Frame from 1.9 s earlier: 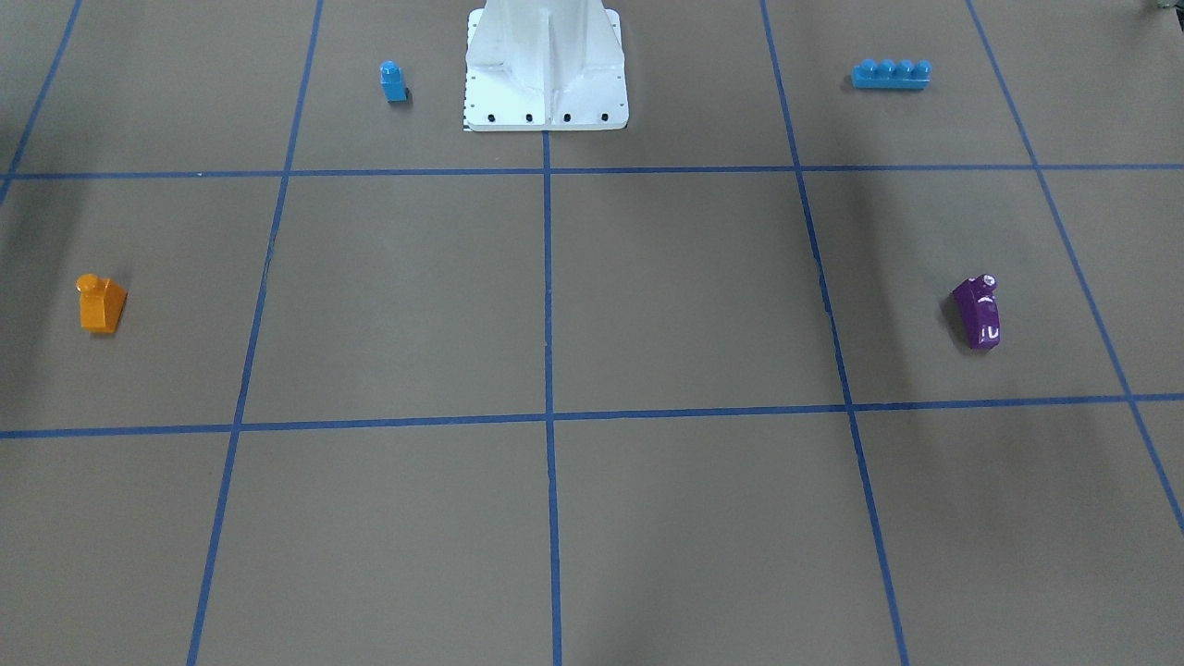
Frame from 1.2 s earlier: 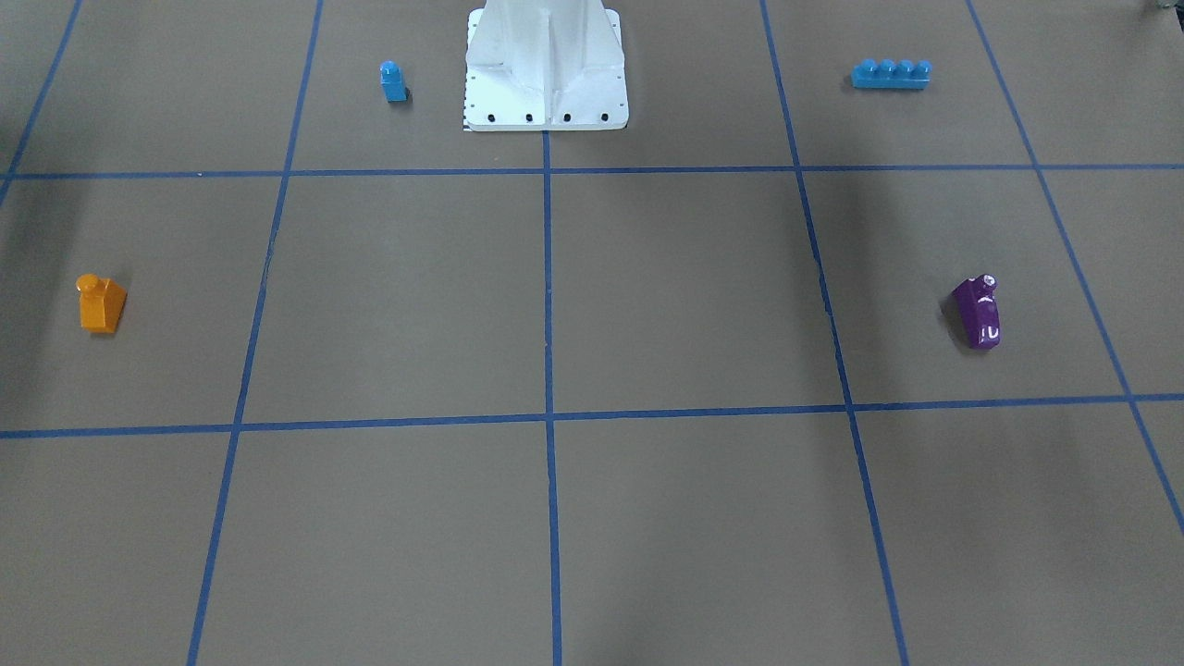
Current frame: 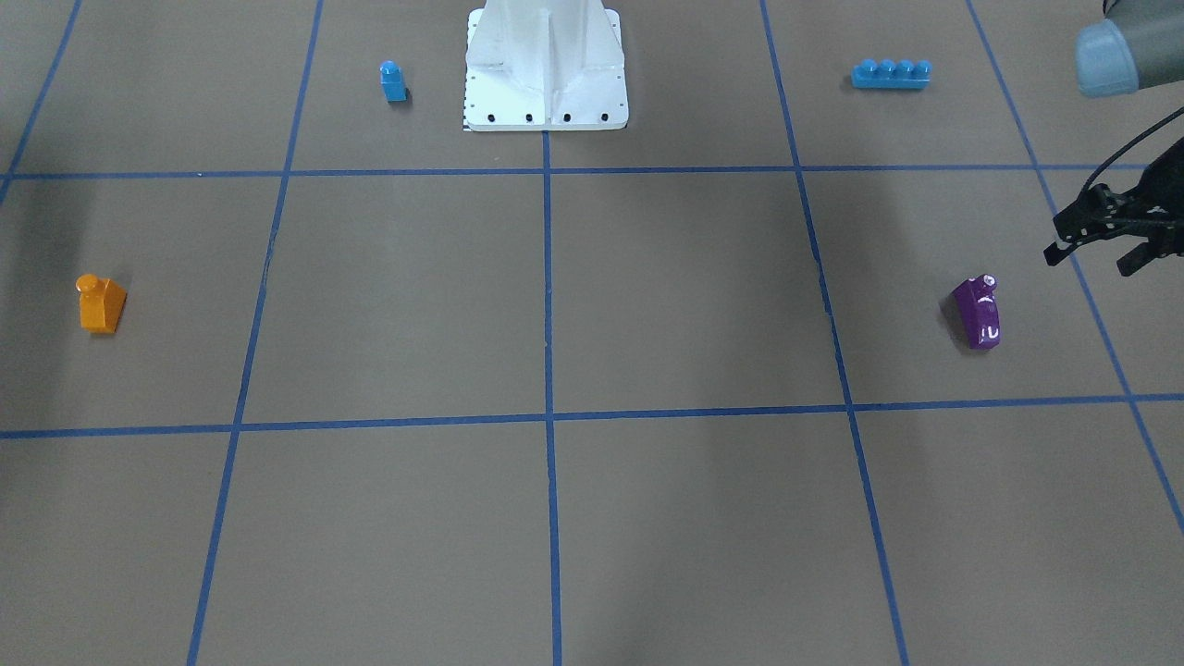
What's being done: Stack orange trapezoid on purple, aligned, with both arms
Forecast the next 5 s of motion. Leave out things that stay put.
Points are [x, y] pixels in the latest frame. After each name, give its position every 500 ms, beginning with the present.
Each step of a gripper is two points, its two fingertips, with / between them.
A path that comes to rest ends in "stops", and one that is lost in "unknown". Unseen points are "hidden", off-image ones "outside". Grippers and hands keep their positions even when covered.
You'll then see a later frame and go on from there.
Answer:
purple trapezoid block: [977, 313] [977, 313] [977, 313] [977, 313] [977, 313] [930, 318] [843, 328] [721, 346] [599, 364] [545, 375] [548, 379]
robot's left gripper: [1065, 272]/[1002, 267] [1016, 292]/[957, 290] [997, 294]/[940, 291] [990, 295]/[936, 292] [972, 299]/[946, 298] [943, 296]/[921, 295] [826, 300]/[801, 296] [661, 313]/[637, 306] [565, 346]/[542, 338] [559, 355]/[537, 347] [580, 362]/[527, 345]

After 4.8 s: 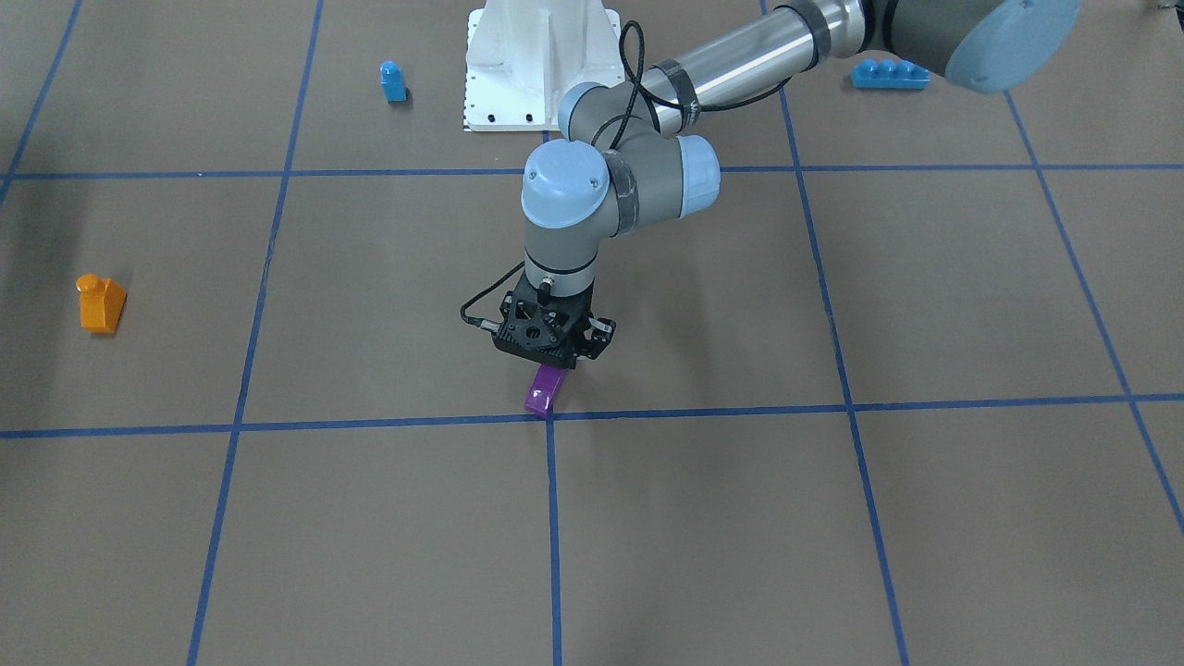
orange trapezoid block: [102, 305] [102, 305] [102, 305] [102, 305] [102, 305] [102, 305] [102, 305] [103, 305] [134, 310] [222, 323] [310, 335]
robot's left gripper: [567, 359]/[538, 350] [587, 367]/[523, 348] [613, 360]/[544, 343] [665, 324]/[591, 310] [683, 320]/[609, 306] [685, 321]/[611, 307] [690, 323]/[616, 310] [691, 323]/[617, 310] [694, 324]/[620, 312] [735, 330]/[662, 316] [887, 336]/[812, 319]
robot's right gripper: outside outside [36, 302]/outside [132, 302]/[62, 307] [132, 299]/[63, 303] [137, 301]/[71, 304] [130, 304]/[81, 306] [125, 303]/[94, 304] [128, 299]/[104, 300] [167, 304]/[143, 307] [285, 331]/[260, 331]

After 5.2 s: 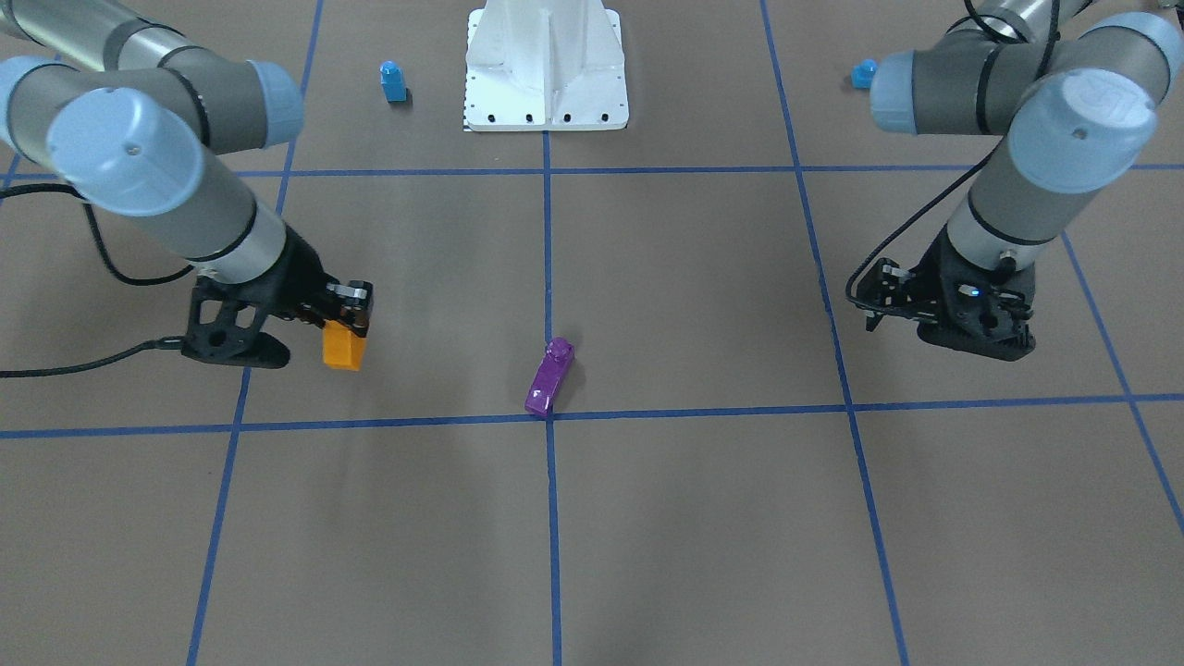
orange trapezoid block: [344, 340] [418, 344] [492, 347] [548, 350] stops
robot's left gripper: [943, 339]/[866, 321] [1032, 336]/[953, 318] [1046, 334]/[967, 317] stops
robot's right gripper: [360, 331]/[333, 329] [524, 331]/[498, 324] [557, 341]/[533, 331] [573, 354]/[551, 341] [582, 353]/[560, 340] [576, 351]/[555, 338] stops

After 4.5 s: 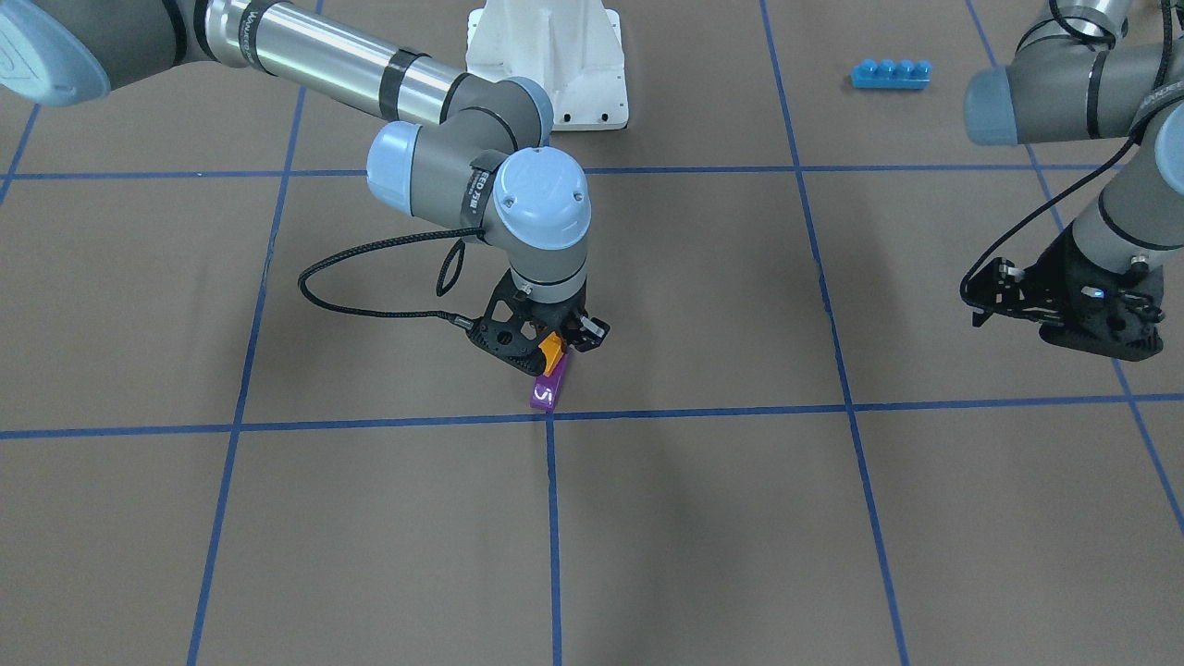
robot's left gripper: [1045, 334]/[967, 317] [1046, 335]/[968, 318] [1045, 335]/[967, 319] [1046, 336]/[968, 320] [1046, 336]/[968, 320] [1046, 336]/[968, 320] [1046, 336]/[968, 320] [1065, 336]/[987, 315] outside/[1113, 296] outside outside
robot's right gripper: [567, 348]/[546, 336] [568, 347]/[546, 337] [568, 349]/[546, 339] [568, 349]/[546, 340] [569, 349]/[546, 341] [570, 354]/[547, 346] [591, 358]/[530, 338] [550, 356]/[482, 336] [311, 376]/[232, 369] outside outside

